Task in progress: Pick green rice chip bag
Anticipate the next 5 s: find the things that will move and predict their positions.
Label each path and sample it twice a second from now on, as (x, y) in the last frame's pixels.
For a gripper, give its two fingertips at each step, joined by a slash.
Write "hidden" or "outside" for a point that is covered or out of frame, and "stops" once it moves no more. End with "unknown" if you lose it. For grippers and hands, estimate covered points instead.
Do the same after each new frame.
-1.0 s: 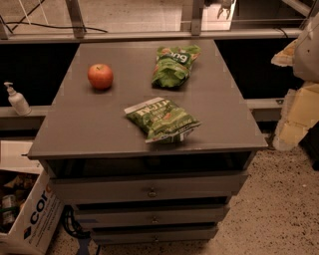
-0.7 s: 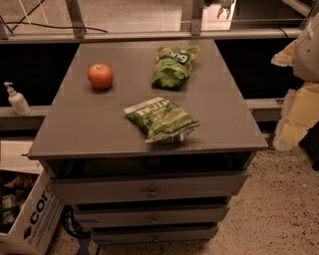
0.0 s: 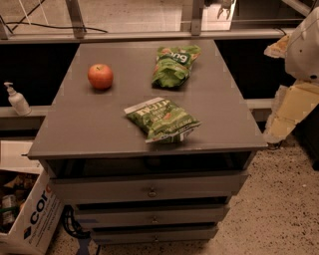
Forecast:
green rice chip bag: (174, 66) (174, 66) (174, 66) (174, 66) (174, 66) (174, 66) (174, 66) (173, 65) (173, 63) (172, 61) (168, 57)
robot gripper: (269, 140)/(265, 52) (248, 121)/(249, 38) (225, 105)/(232, 28) (195, 95)/(206, 31) (162, 89)/(183, 51) (162, 89)/(182, 52) (159, 88)/(179, 53) (158, 84)/(175, 56) (160, 79)/(169, 63) (160, 73)/(166, 62) (157, 67)/(162, 57)

